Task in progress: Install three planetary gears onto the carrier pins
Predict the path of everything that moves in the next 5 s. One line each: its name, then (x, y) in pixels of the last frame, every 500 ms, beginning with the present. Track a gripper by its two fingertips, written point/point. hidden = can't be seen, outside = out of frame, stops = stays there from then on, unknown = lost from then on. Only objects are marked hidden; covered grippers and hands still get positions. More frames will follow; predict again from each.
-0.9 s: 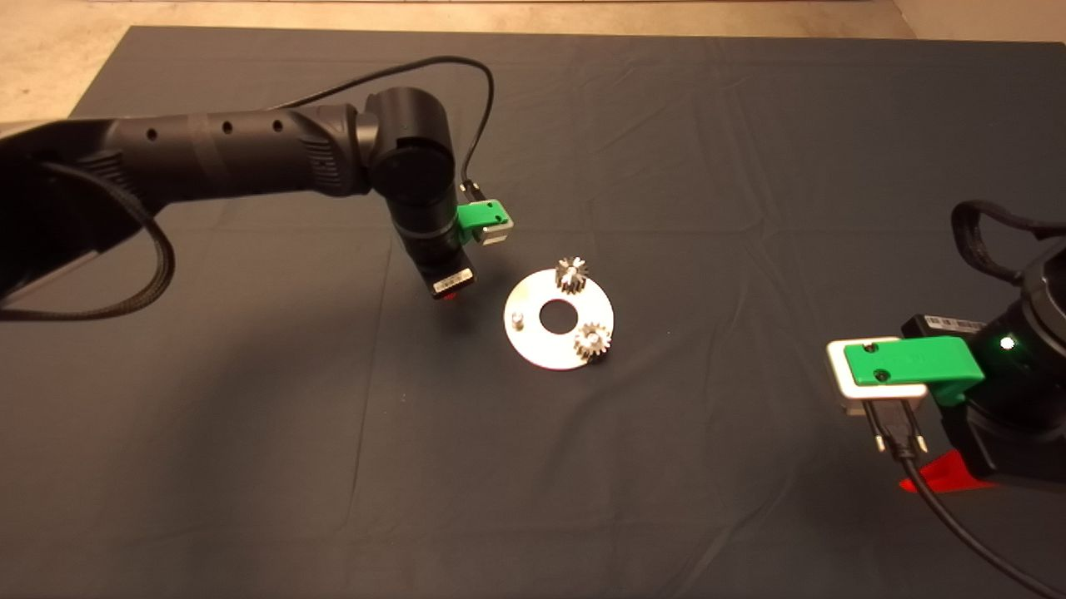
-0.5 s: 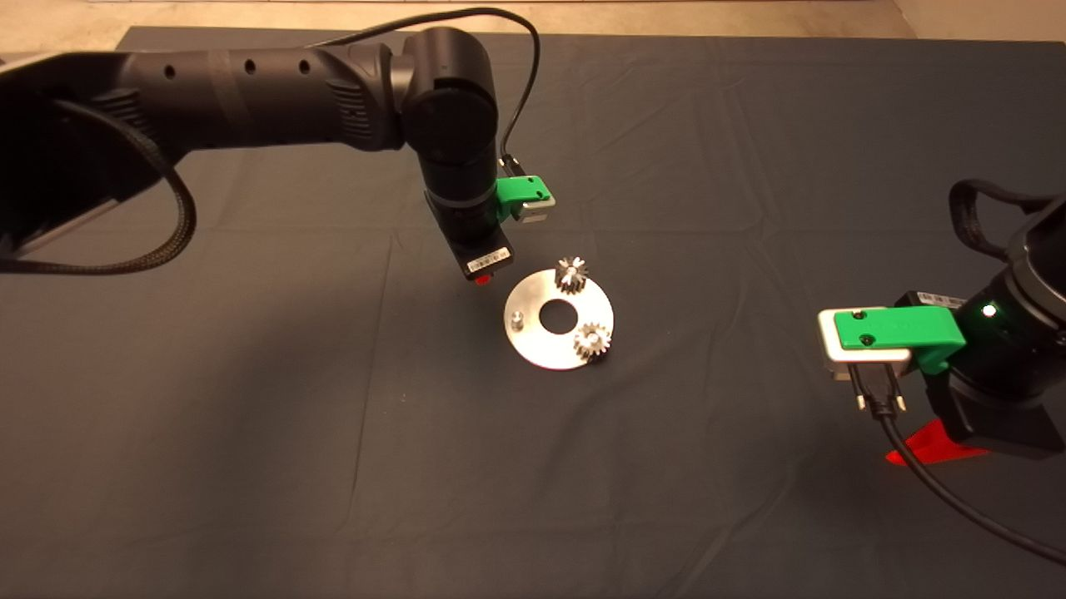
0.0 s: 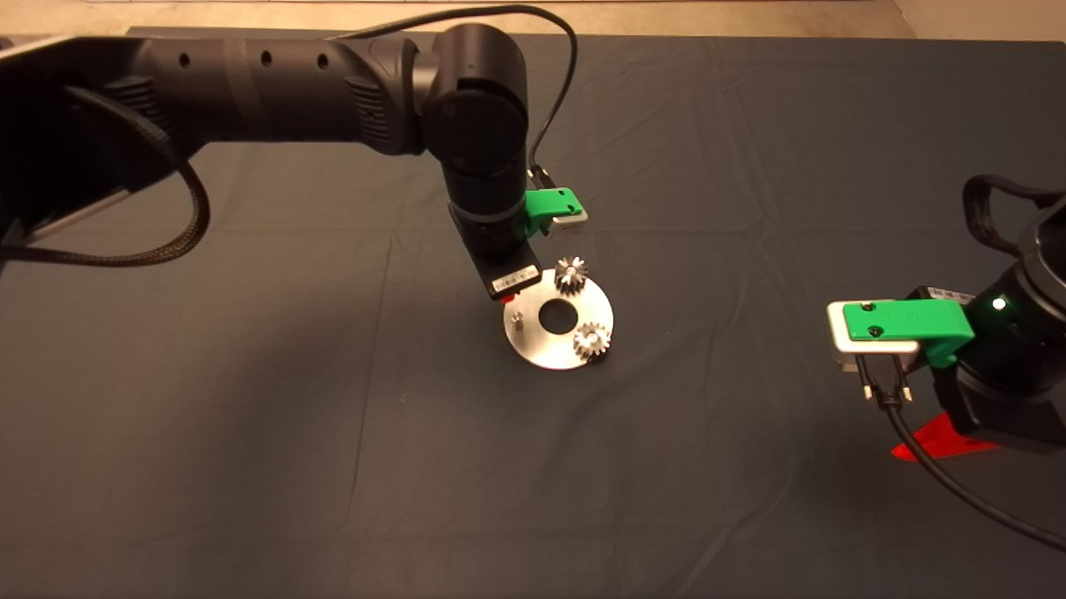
robot's left gripper: (497, 274)/(508, 292) (526, 282)/(537, 301) (529, 280)/(540, 299) (530, 282)/(541, 300) (532, 302)/(543, 321) (532, 303)/(543, 322) (532, 299)/(542, 318) (531, 312)/(541, 331) (524, 307)/(533, 325) (515, 302)/(524, 320) (512, 310)/(520, 327)

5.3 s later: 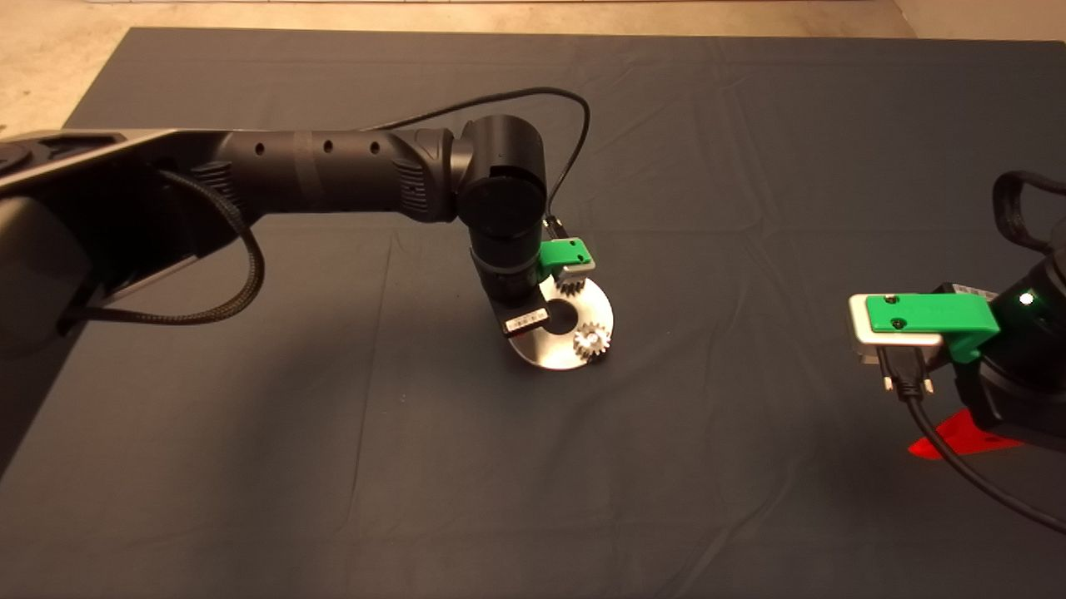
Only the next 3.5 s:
robot's left gripper: (512, 310)/(521, 327) (512, 310)/(521, 327) (512, 309)/(521, 328) (510, 307)/(522, 330) (508, 303)/(523, 332) (507, 306)/(525, 340) (507, 264)/(528, 303) (497, 275)/(519, 319)
robot's right gripper: (927, 448)/(910, 388) (927, 448)/(909, 388) (926, 448)/(909, 388) (926, 448)/(909, 388) (926, 448)/(908, 387) (924, 446)/(906, 385) (897, 443)/(878, 381) (843, 453)/(827, 389)

